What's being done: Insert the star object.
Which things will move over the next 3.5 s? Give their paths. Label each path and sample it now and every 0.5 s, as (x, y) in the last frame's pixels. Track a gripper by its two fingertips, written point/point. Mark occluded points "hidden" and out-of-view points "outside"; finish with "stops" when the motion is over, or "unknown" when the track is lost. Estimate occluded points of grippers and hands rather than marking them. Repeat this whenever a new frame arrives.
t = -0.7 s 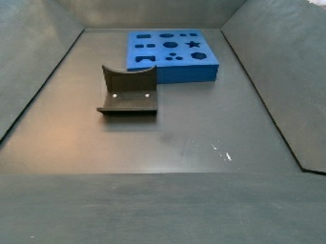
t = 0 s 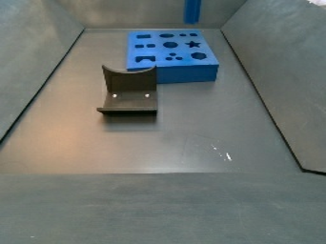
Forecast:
blue star peg: (193, 7) (194, 18) (195, 26) (196, 26) (197, 26) (196, 25) (194, 28) (194, 34)
robot gripper: outside outside (187, 22)/(206, 21) (189, 23)/(207, 20) (190, 23)/(207, 20) (190, 23)/(206, 19) (187, 26)/(204, 23) (186, 31)/(204, 28)

